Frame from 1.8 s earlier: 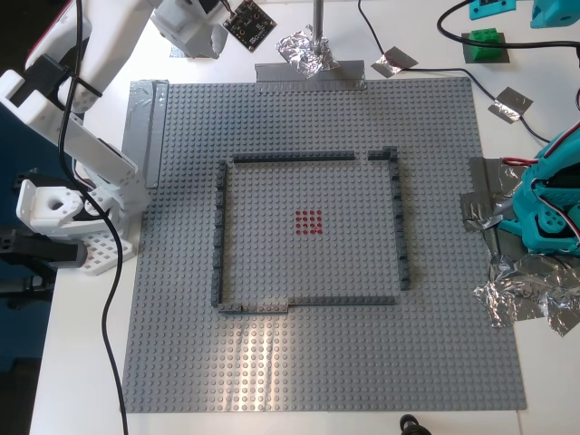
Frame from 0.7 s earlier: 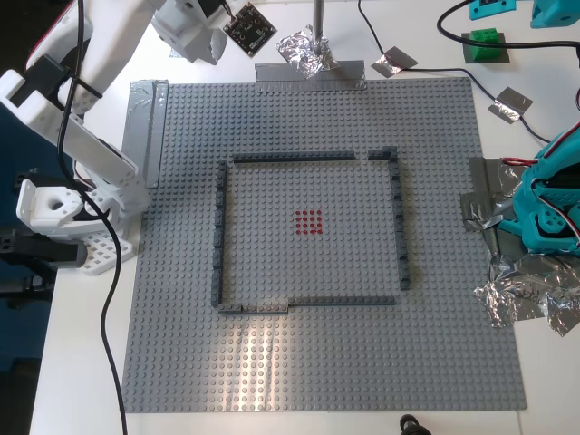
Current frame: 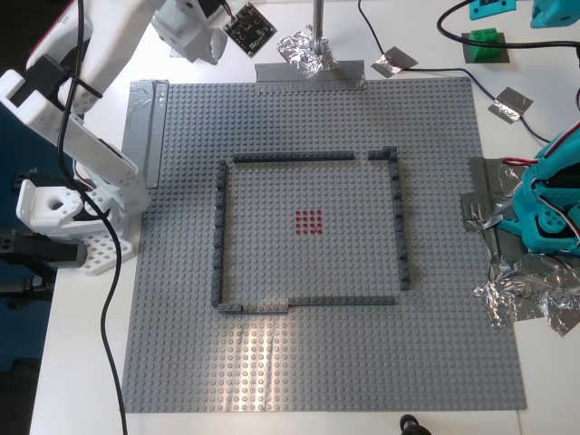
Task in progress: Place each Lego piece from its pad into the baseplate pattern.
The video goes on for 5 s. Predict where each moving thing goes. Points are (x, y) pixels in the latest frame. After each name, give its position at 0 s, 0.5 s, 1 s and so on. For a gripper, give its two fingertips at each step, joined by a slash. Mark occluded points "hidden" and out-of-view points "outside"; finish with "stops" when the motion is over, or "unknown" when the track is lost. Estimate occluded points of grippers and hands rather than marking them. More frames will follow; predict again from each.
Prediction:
left gripper: (216, 63)/(212, 57) (214, 66)/(209, 58) (212, 69)/(206, 60) (219, 56)/(199, 43) (224, 41)/(193, 25) (210, 35)/(190, 15) (196, 29)/(188, 5) (194, 26)/(190, 2) (193, 37)/(191, 13) (193, 39)/(193, 18) (195, 37)/(194, 21)
right gripper: (532, 25)/(537, 25) (532, 25)/(537, 25) (532, 25)/(537, 25) (513, 26)/(528, 30) (492, 28)/(516, 36) (483, 31)/(504, 41) (475, 34)/(493, 47) (473, 34)/(488, 43) (468, 37)/(482, 45) (458, 39)/(470, 43) (447, 41)/(458, 39)

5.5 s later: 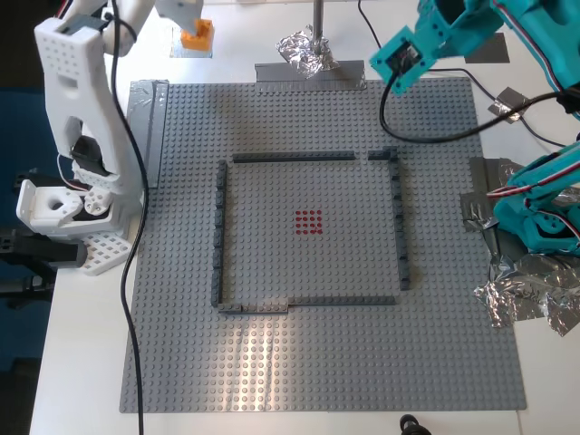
orange Lego block: (198, 34) (211, 126) (273, 212) (294, 215) (307, 217) stops
green Lego block: hidden (387, 95) (383, 138) (384, 152) (386, 163) (387, 168) (382, 179) (371, 194) (361, 205) (354, 210) (349, 212)
left gripper: (197, 35)/(196, 24) (208, 126)/(203, 115) (268, 216)/(267, 203) (291, 218)/(289, 205) (305, 220)/(303, 207) (305, 222)/(303, 202) (297, 205)/(291, 179) (274, 161)/(263, 134) (214, 100)/(197, 76) (172, 44)/(158, 24) (169, 32)/(158, 12)
right gripper: (437, 43)/(446, 34) (391, 91)/(399, 80) (383, 140)/(390, 129) (384, 156)/(390, 143) (386, 166)/(391, 154) (387, 172)/(391, 159) (382, 183)/(385, 170) (372, 198)/(373, 185) (361, 208)/(362, 196) (355, 213)/(355, 201) (350, 216)/(350, 203)

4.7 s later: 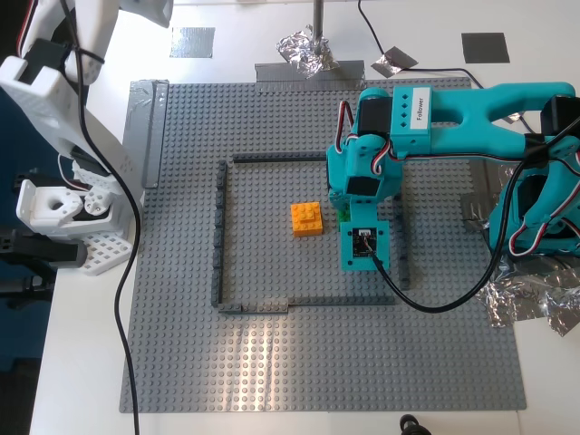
green Lego block: (353, 211) (346, 213) (340, 214) (338, 215) (339, 216) hidden (339, 217) stops
left gripper: (168, 26)/(156, 6) (170, 35)/(159, 16) (171, 44)/(162, 26) (172, 49)/(163, 31) (171, 51)/(163, 33) (171, 53)/(162, 35) stops
right gripper: (353, 215)/(353, 202) (347, 216)/(347, 204) (341, 218)/(341, 205) (339, 219)/(339, 206) (340, 220)/(340, 206) (338, 217)/(343, 192) (354, 163)/(368, 146) (388, 104)/(409, 102) (432, 66)/(452, 76) (466, 46)/(484, 59) (473, 39)/(491, 51)

